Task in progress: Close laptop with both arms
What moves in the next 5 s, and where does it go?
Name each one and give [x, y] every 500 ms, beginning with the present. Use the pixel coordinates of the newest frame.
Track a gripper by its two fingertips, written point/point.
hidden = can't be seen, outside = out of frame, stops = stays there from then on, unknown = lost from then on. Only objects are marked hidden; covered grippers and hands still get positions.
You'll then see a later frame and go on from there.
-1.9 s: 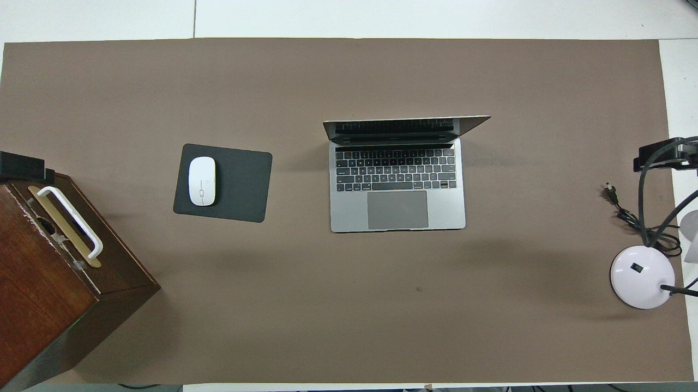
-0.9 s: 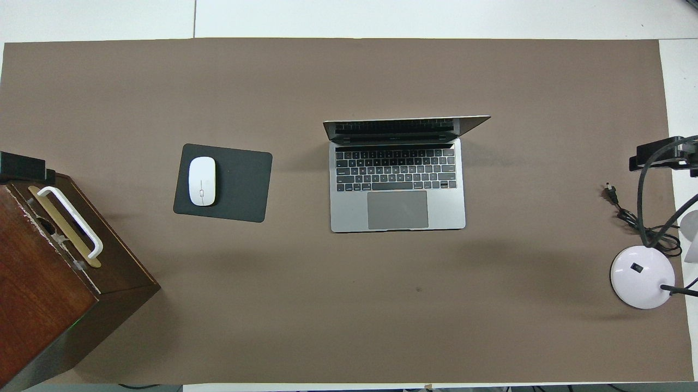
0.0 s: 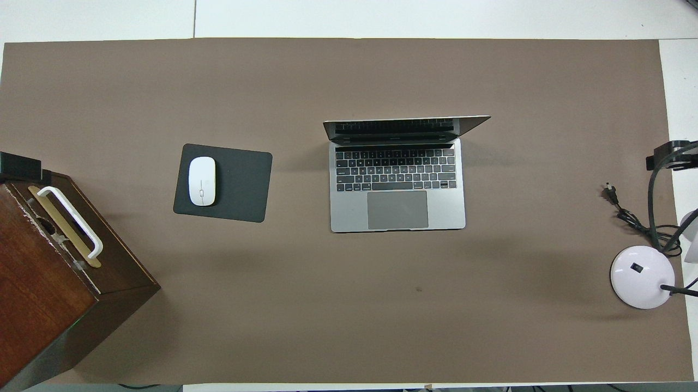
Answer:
robot's left gripper: [44, 177]/outside [23, 178]/[19, 178] [14, 163]/[14, 163] [26, 139]/[26, 139] [83, 146]/[82, 146] [150, 173]/[150, 173] [199, 191]/[198, 191] [239, 205]/[239, 205] [281, 211]/[281, 211] [304, 213]/[303, 213] [326, 213]/[326, 213]
robot's right gripper: [675, 163]/[649, 163] [665, 123]/[664, 123] [591, 82]/[591, 82] [487, 87]/[486, 87] [427, 100]/[427, 100] [411, 100]/[411, 100] [407, 101]/[407, 101] [424, 88]/[423, 88] [431, 81]/[431, 81] [428, 81]/[427, 81] [419, 86]/[418, 86]

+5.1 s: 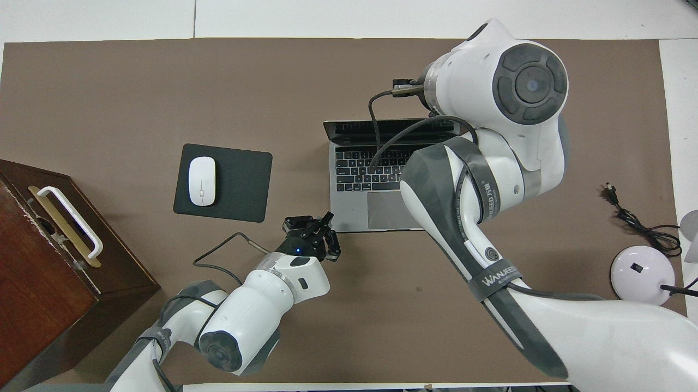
robot's right gripper: [415, 88]/[415, 88] [411, 92]/[410, 92] [408, 109]/[408, 109] [404, 128]/[403, 128] [397, 155]/[397, 155] [394, 175]/[394, 175] [394, 191]/[394, 191] [395, 194]/[395, 194] [396, 194]/[395, 194] [405, 186]/[405, 186] [449, 158]/[449, 159]

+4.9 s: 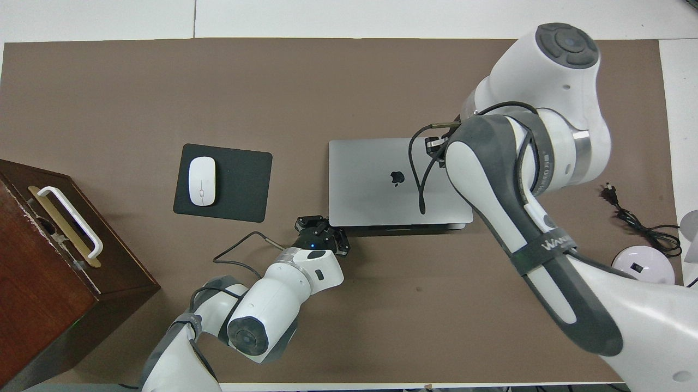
robot's left gripper: [338, 215]/[337, 214] [333, 216]/[333, 216] [332, 226]/[332, 226] [311, 254]/[311, 254] [230, 268]/[229, 268] [93, 255]/[92, 254] [2, 252]/[1, 252] outside [7, 220]/outside [34, 187]/outside [47, 179]/outside
robot's right gripper: [441, 163]/[441, 163] [520, 147]/[520, 147] [625, 152]/[624, 152] outside/[687, 165] outside/[680, 170] outside/[670, 174] outside/[662, 173] stops

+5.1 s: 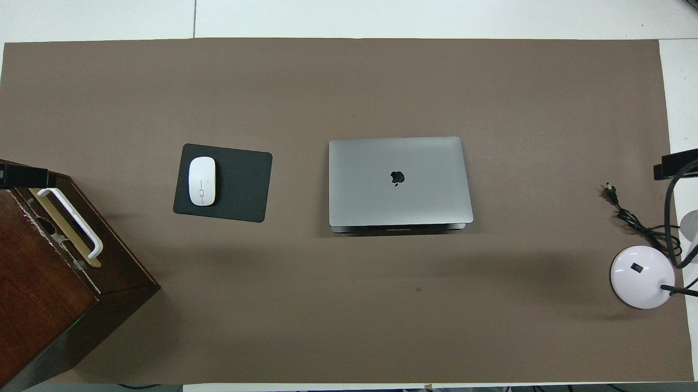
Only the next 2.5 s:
robot's left gripper: [48, 180]/outside [51, 179]/outside [36, 164]/outside [46, 165]/outside [49, 181]/outside [53, 194]/outside

